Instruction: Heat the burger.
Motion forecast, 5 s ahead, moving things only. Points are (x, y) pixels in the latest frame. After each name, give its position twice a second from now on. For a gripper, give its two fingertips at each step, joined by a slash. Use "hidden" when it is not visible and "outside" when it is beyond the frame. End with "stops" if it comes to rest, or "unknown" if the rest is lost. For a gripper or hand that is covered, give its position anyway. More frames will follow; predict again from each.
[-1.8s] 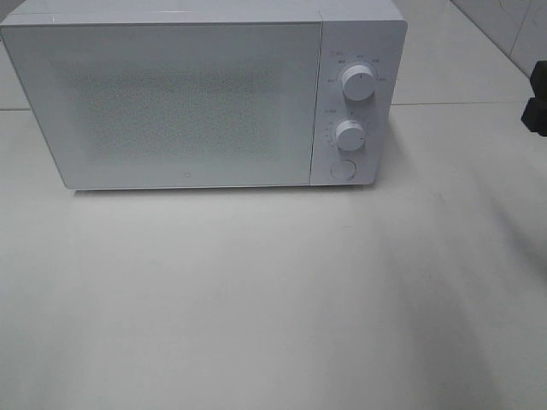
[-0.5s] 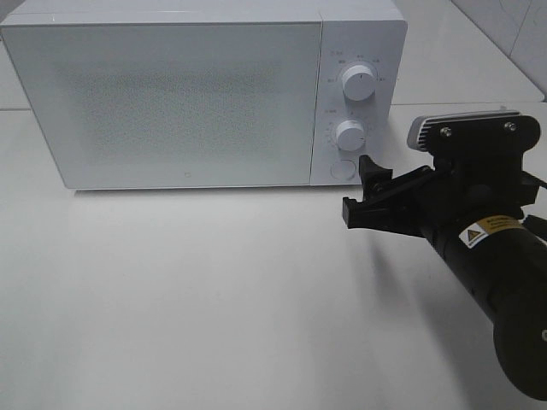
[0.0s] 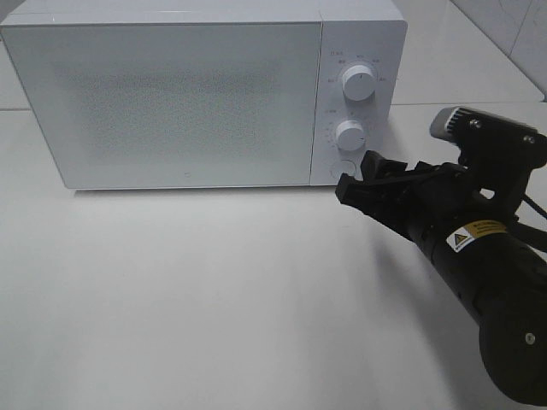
right gripper: (366, 154)/(373, 154) (375, 171)/(381, 174) (365, 190)/(368, 196) (351, 183)/(353, 189) (345, 177)/(347, 183) (339, 173)/(341, 179) (334, 169)/(335, 175) (335, 168)/(336, 174) (340, 165)/(341, 171) (340, 168)/(342, 173) (337, 164)/(339, 170)

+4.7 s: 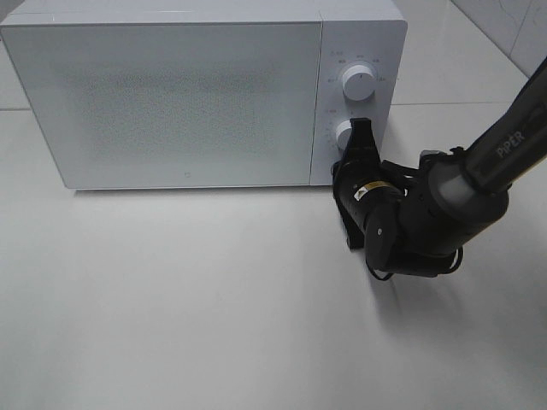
white microwave door: (174, 106) (172, 114) (157, 140) (116, 179) (87, 196) (82, 198) stops
right gripper: (337, 164)/(338, 170) (338, 164)/(340, 170) (338, 164)/(340, 170) (338, 160)/(340, 166) (340, 171)/(342, 177) (341, 196)/(345, 199) (345, 215)/(350, 212) (352, 230)/(358, 226) (357, 215)/(362, 210) (326, 181)/(332, 176) (271, 168)/(276, 159)

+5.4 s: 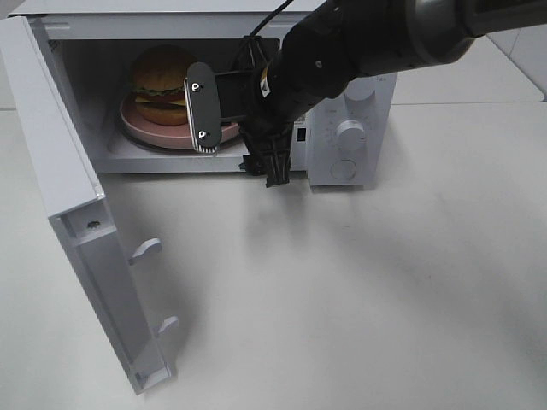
pink plate: (189, 111) (189, 111) (189, 111) (192, 110) (209, 105) (205, 104) (199, 110) (213, 129) (240, 154) (285, 156) (360, 172)
burger: (168, 85) (168, 85) (168, 85) (172, 84) (191, 77) (186, 75) (177, 80) (188, 97) (211, 119) (263, 110) (337, 119)
right gripper: (241, 167)/(244, 145) (229, 164)/(233, 139) (217, 161)/(221, 132) (210, 154)/(213, 126) (219, 135)/(220, 126) (218, 134)/(220, 126) (217, 142)/(219, 133) (235, 165)/(237, 156) (265, 195)/(267, 184) (311, 217)/(310, 205) (390, 249)/(386, 227)

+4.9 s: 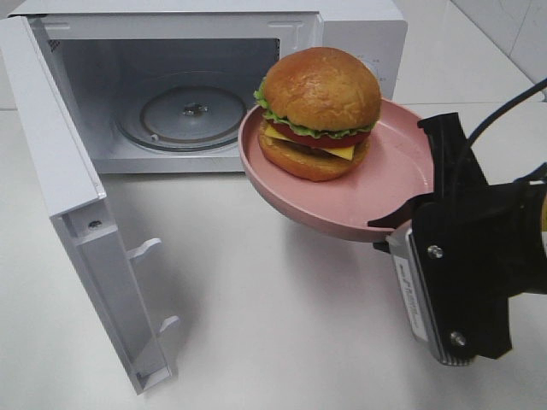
pink plate: (341, 167) (434, 193) (474, 203) (515, 213) (545, 220) hidden (545, 275) (545, 306) stops
burger: (319, 114) (410, 139) (459, 151) (508, 162) (545, 171) hidden hidden hidden hidden hidden hidden
right gripper: (373, 244)/(368, 223) (456, 269)/(458, 243) (487, 268)/(489, 247) (517, 267)/(519, 251) (541, 267)/(543, 256) (534, 272)/(537, 261) (516, 290)/(521, 280) (504, 312)/(512, 301) (492, 319)/(508, 303) (455, 314)/(475, 300) (453, 295)/(474, 284)

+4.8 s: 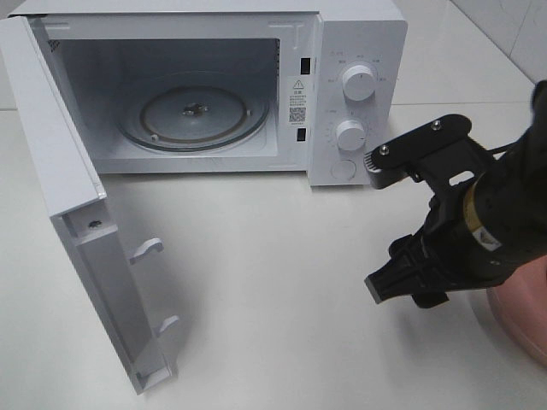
right gripper: (422, 302)/(444, 293) (499, 283)/(519, 271) outside outside outside outside outside outside outside outside outside

